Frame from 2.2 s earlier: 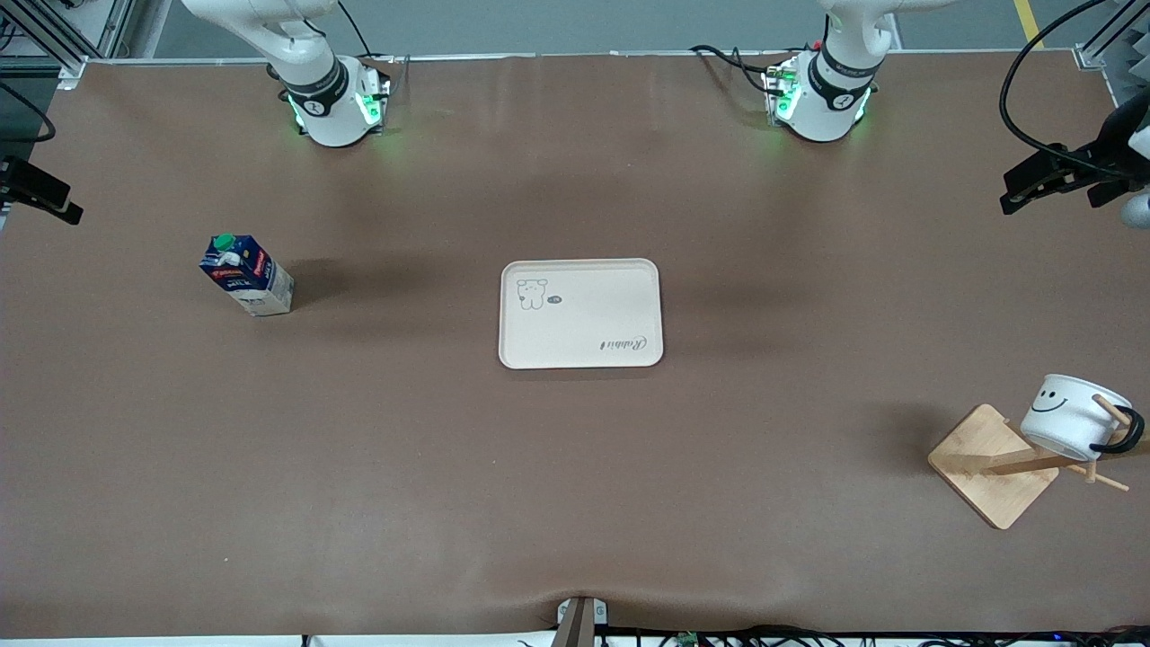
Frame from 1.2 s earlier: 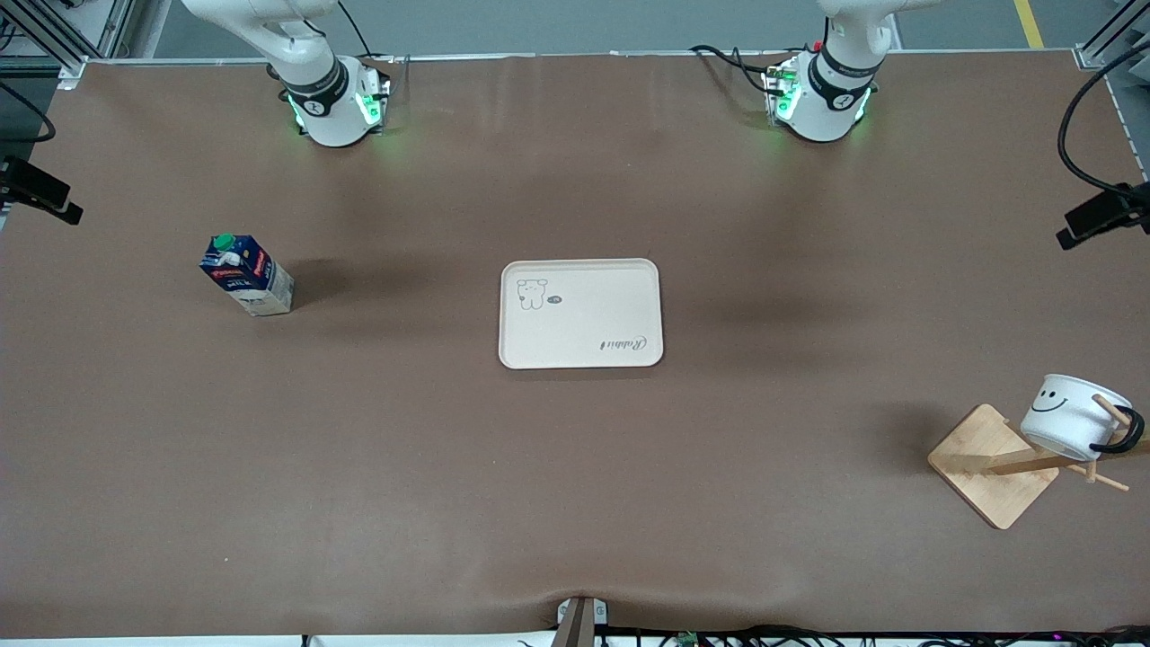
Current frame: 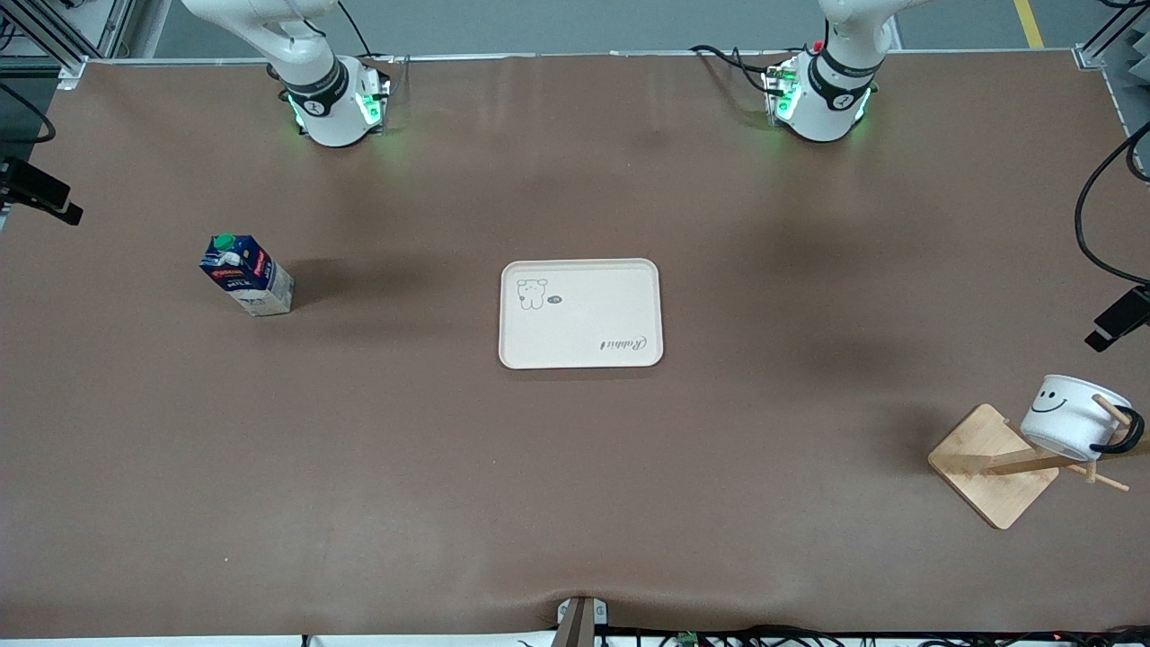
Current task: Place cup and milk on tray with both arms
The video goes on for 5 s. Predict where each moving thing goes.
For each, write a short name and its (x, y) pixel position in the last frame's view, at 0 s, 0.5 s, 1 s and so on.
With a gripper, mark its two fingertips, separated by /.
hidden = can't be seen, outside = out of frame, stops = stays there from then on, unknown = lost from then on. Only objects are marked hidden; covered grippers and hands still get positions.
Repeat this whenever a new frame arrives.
white smiley cup: (1076, 415) (1076, 415) (1077, 416) (1080, 417) (1080, 407) (1067, 404) (1020, 384) (913, 363) (759, 336) (686, 303) (645, 288)
robot's left gripper: (1098, 345)/(1148, 323) (1083, 377)/(1126, 355) (1059, 408)/(1102, 387) (1045, 417)/(1070, 406) (1044, 418)/(1046, 418) (1033, 413)/(1035, 412) (991, 385)/(994, 385) (881, 357)/(884, 357) (731, 329)/(733, 329) (654, 304)/(656, 303) (617, 289)/(619, 289)
robot's right gripper: (2, 211)/(76, 218) (6, 223)/(80, 231) (5, 224)/(79, 232) (9, 227)/(83, 234) (14, 230)/(87, 237) stops

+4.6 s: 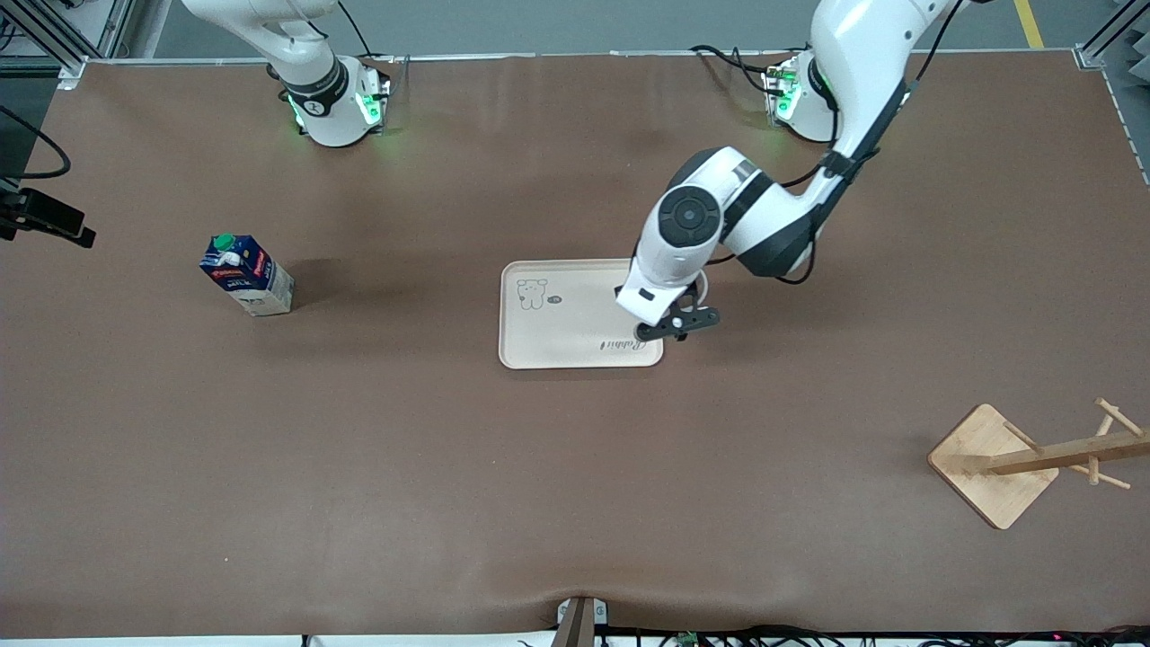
white smiley cup: (677, 298) (640, 286) stops
robot's left gripper: (648, 301)/(650, 301) (612, 289)/(614, 288) (607, 298)/(610, 298) (592, 308)/(618, 300) (613, 325)/(661, 304) (744, 348)/(799, 321) (860, 355)/(921, 327) (935, 337)/(1002, 308) (982, 298)/(1059, 275) (1035, 238)/(1122, 226) (1039, 214)/(1121, 206)
robot's right gripper: (16, 233)/(89, 240) (18, 234)/(90, 241) (17, 241)/(90, 249) (28, 262)/(99, 269) (34, 269)/(105, 276) (48, 274)/(118, 280) (70, 281)/(137, 287) (81, 279)/(144, 287) (93, 291)/(151, 302) (130, 286)/(181, 297) (171, 255)/(217, 265)

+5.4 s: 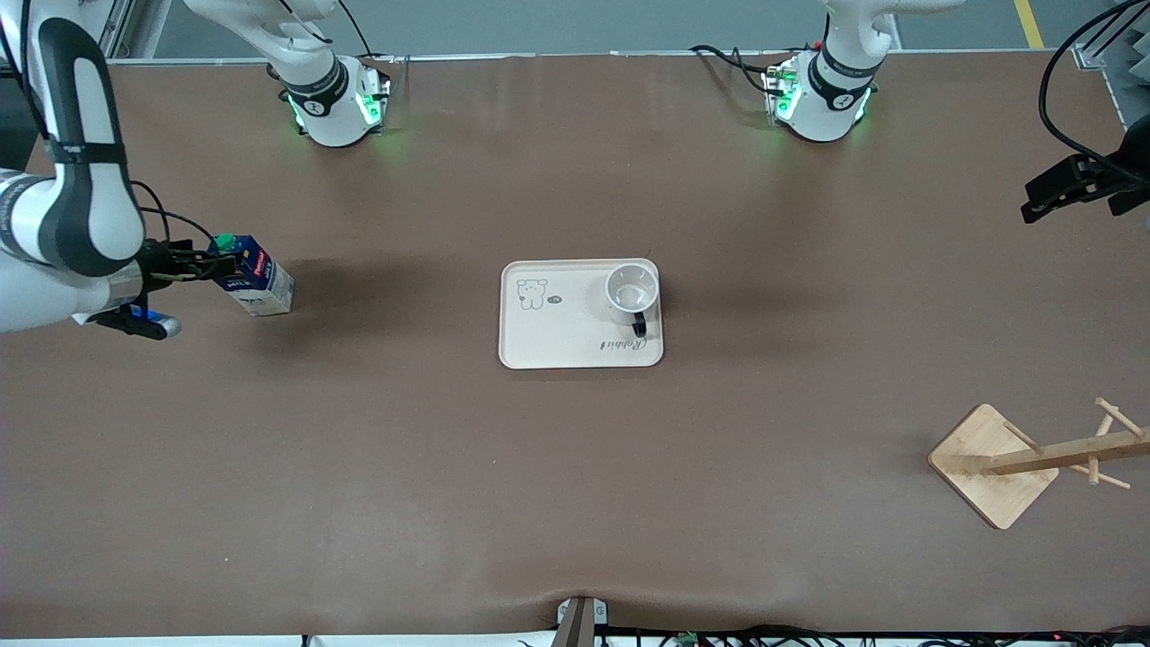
blue and white milk carton: (248, 275) (252, 274) (260, 270) (323, 270) (427, 274) (530, 279) (521, 288) stops
robot's left gripper: (1028, 216)/(1108, 209) (1006, 219)/(1086, 214) (1003, 223)/(1082, 218) (1002, 223)/(1082, 218) (1018, 224)/(1097, 217) (1024, 224)/(1103, 217) (1025, 225)/(1104, 216) (1028, 226)/(1107, 217) (1029, 226)/(1108, 218) (1014, 226)/(1090, 220) (995, 227)/(1070, 221)
robot's right gripper: (191, 244)/(237, 255) (212, 254)/(253, 261) (195, 248)/(232, 256) (343, 238)/(370, 246) (474, 244)/(502, 254) (503, 255)/(530, 264) (492, 259)/(526, 271) (494, 261)/(541, 284) (398, 258)/(446, 292) (302, 256)/(351, 296) (291, 243)/(343, 283)

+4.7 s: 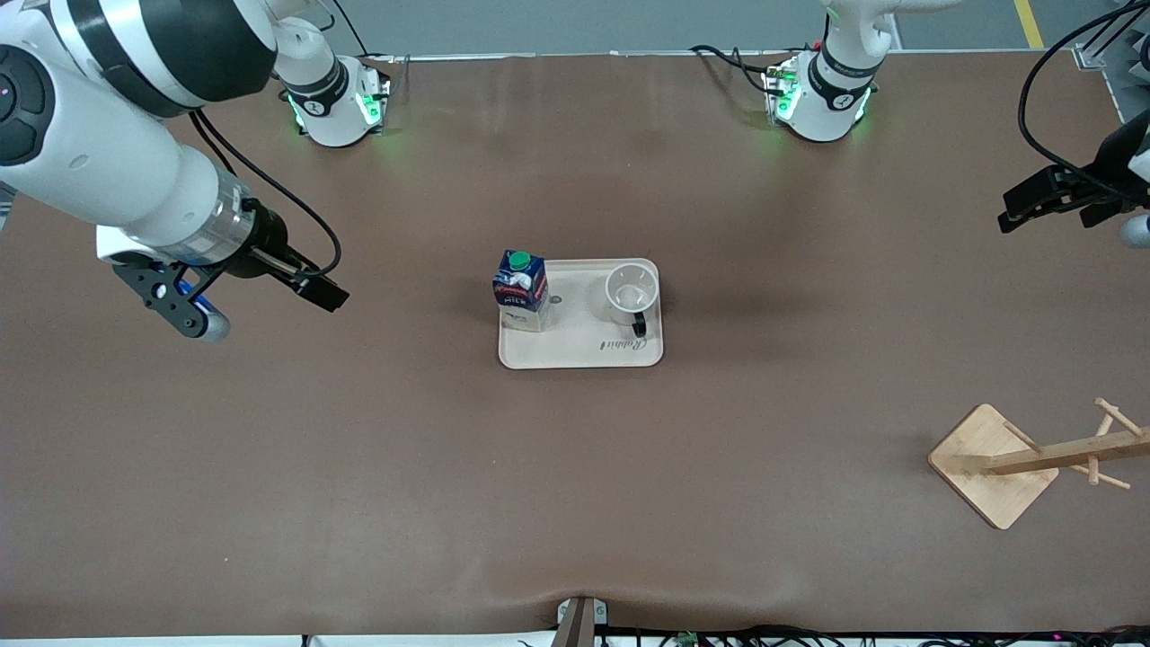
robot's left gripper: (1004, 226)/(1080, 221) (995, 227)/(1070, 221) (997, 227)/(1072, 220) (998, 227)/(1073, 220) (995, 228)/(1070, 220) (999, 228)/(1072, 220) (1001, 226)/(1075, 218) (979, 227)/(1052, 217) stops
robot's right gripper: (292, 257)/(341, 298) (274, 242)/(329, 282) (268, 226)/(330, 265) (48, 228)/(139, 245) outside/(25, 244) outside/(38, 223) (14, 212)/(87, 218) (5, 212)/(79, 218) stops

